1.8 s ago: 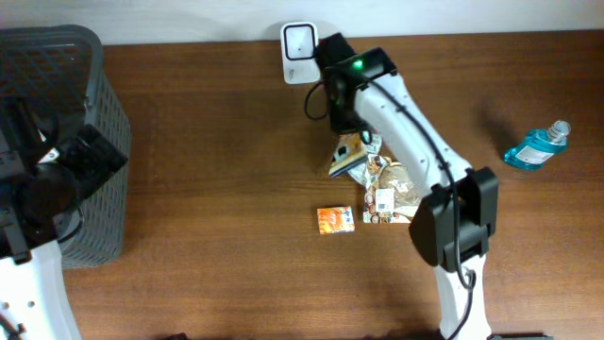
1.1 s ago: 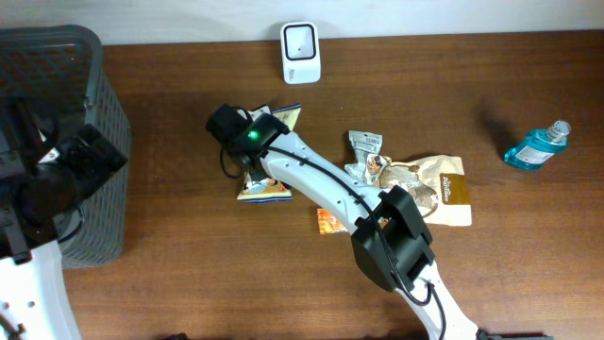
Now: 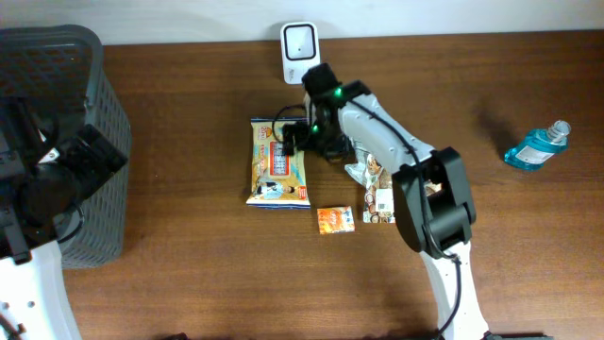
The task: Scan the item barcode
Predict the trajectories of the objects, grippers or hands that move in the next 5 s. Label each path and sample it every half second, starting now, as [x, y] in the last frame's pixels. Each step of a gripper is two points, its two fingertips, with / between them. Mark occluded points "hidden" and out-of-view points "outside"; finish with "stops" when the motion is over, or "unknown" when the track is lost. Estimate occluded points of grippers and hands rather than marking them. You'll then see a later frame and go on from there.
yellow wipes packet: [278, 162] [316, 147] [354, 131] [333, 141] [298, 159] [311, 172] [318, 180] [318, 180] [318, 180] [318, 180] [326, 175]
robot's left gripper: [66, 194]/[111, 150] [66, 194]/[111, 150] [66, 194]/[111, 150] [66, 194]/[111, 150] [66, 194]/[111, 150] [66, 194]/[111, 150] [66, 194]/[112, 150] [175, 186]/[217, 166] [256, 223]/[297, 212] [280, 221]/[312, 200] [309, 209]/[318, 204]
robot's right gripper: [283, 155]/[319, 157] [293, 163]/[293, 163] [364, 116]/[364, 116] [325, 141]/[325, 141] [308, 159]/[308, 159] [288, 134]/[336, 121] [404, 95]/[465, 101] [486, 85]/[546, 106] stops

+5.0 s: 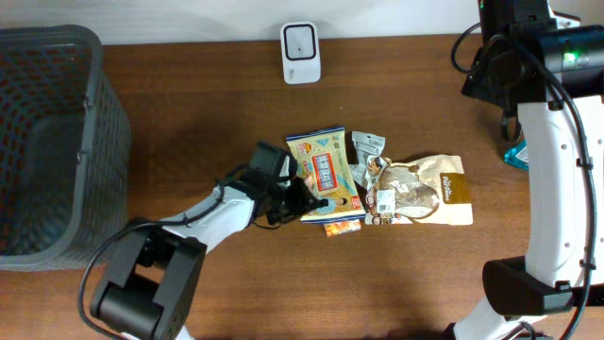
yellow wipes packet: [326, 175] [318, 170] [286, 192] [254, 215] [241, 222] [241, 218] [246, 216] [249, 215] [256, 214] [272, 212] [284, 199]
small orange pack: [342, 222] [341, 220] [341, 220] [341, 220] [341, 220] [341, 220] [341, 220] [341, 220] [343, 218] [347, 214] [357, 201]
robot's left gripper: [309, 209]/[318, 204] [309, 197]/[309, 197] [232, 170]/[232, 170] [243, 212]/[243, 212] [246, 237]/[246, 237] [265, 219]/[265, 219] [276, 176]/[306, 176] [266, 205]/[266, 205] [267, 218]/[267, 218] [274, 225]/[274, 225] [298, 175]/[298, 175]

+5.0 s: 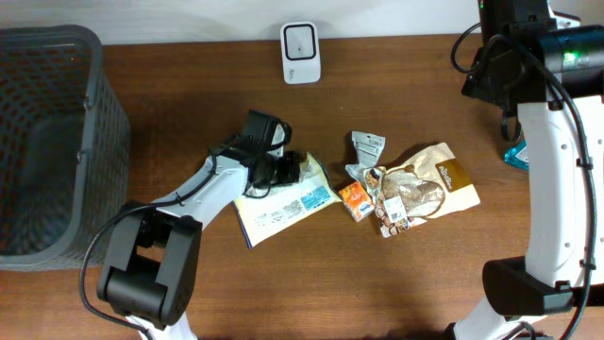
yellow wipes packet: [284, 199] [284, 199] [284, 199] [283, 198] [281, 198] [290, 186] [295, 161] [296, 156] [294, 154] [281, 145] [283, 146]
robot's left gripper: [298, 175]/[298, 175] [304, 171]/[304, 171] [313, 182]/[313, 182] [312, 165]/[312, 165] [274, 194]/[274, 194] [275, 214]/[275, 214] [269, 159]/[269, 159] [278, 139]/[278, 139] [276, 166]/[276, 166] [261, 147]/[261, 147] [287, 153]/[287, 153]

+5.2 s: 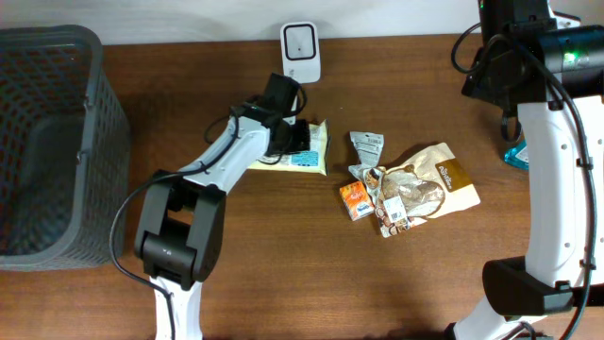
robot's left gripper: [300, 144]/[300, 144] [314, 139]/[314, 139] [272, 120]/[272, 120] [273, 142]/[273, 142] [285, 133]/[285, 133] [312, 141]/[312, 141] [290, 127]/[290, 127] [262, 148]/[262, 148] [271, 151]/[271, 151] [295, 135]/[295, 135] [292, 140]/[292, 140]

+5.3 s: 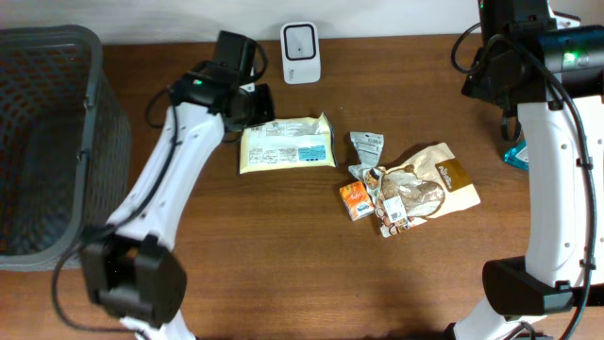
yellow wipes packet: [287, 144] [287, 144] [287, 144] [287, 144] [286, 144] [283, 145] [282, 145] [277, 147] [290, 137] [334, 119] [359, 138]
robot's left gripper: [256, 114]/[259, 113] [248, 131]/[248, 131] [258, 130]/[258, 130] [261, 132]/[261, 132] [266, 137]/[266, 137] [256, 139]/[256, 139] [242, 133]/[253, 130] [208, 139]/[230, 130] stops
robot's right gripper: [486, 85]/[546, 106] [481, 52]/[538, 78] [418, 82]/[418, 82] [322, 111]/[322, 111] [306, 138]/[307, 138] [352, 139]/[352, 139] [329, 116]/[359, 119] [301, 139]/[330, 139] [321, 144]/[321, 144] [380, 81]/[381, 81] [376, 92]/[376, 92]

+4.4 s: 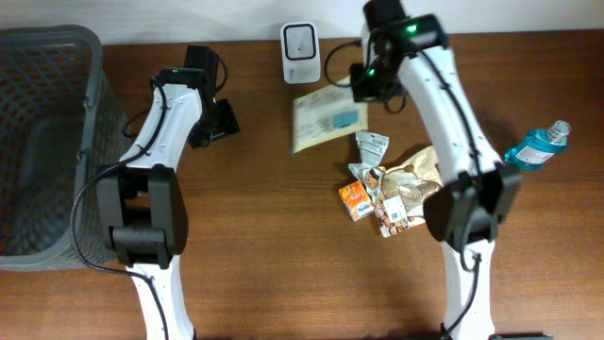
yellow wipes packet: [329, 115] [354, 134] [348, 150] [321, 163] [316, 165] [316, 165] [314, 165] [312, 164] [311, 164] [310, 164] [322, 159]
crumpled silver sachet: [369, 160] [370, 162] [376, 162] [386, 161] [386, 162] [386, 162] [392, 159] [400, 154] stops
robot's left gripper: [208, 142]/[232, 133] [208, 142]/[232, 133] [206, 148]/[231, 139] [205, 149]/[231, 139] [198, 150]/[237, 136] stops
robot's right gripper: [368, 93]/[368, 93] [390, 82]/[390, 82] [300, 131]/[300, 131] [285, 130]/[329, 129] [307, 125]/[345, 150] [308, 141]/[331, 174] [291, 162]/[312, 191] [299, 163]/[327, 175] [300, 138]/[334, 156] [308, 150]/[328, 168] [328, 148]/[330, 149]

